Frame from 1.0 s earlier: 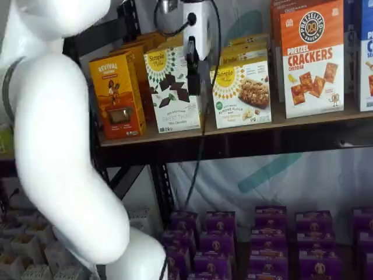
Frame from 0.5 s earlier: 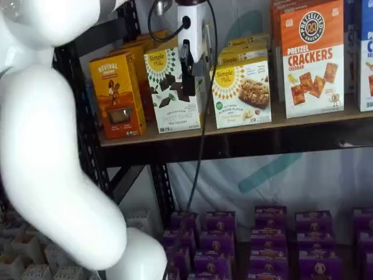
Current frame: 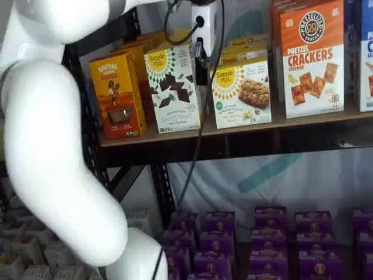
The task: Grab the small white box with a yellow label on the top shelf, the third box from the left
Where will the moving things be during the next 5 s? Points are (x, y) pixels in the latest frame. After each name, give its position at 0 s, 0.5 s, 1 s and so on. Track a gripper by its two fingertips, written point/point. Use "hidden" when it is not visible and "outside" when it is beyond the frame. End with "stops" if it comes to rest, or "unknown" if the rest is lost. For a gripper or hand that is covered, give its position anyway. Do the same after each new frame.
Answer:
small white and yellow almond flour bar box: (241, 94) (241, 94) (241, 94) (241, 94) (241, 94) (241, 94) (241, 94) (240, 94) (238, 95) (232, 96) (217, 104)
gripper: (203, 84)/(210, 61) (219, 81)/(225, 61) (226, 86)/(230, 71) (226, 89)/(230, 75) (226, 89)/(230, 78) (226, 88)/(229, 79) (226, 88)/(228, 81) (226, 87)/(228, 81) (223, 87)/(225, 81) (217, 87)/(219, 81) (201, 93)/(204, 88)

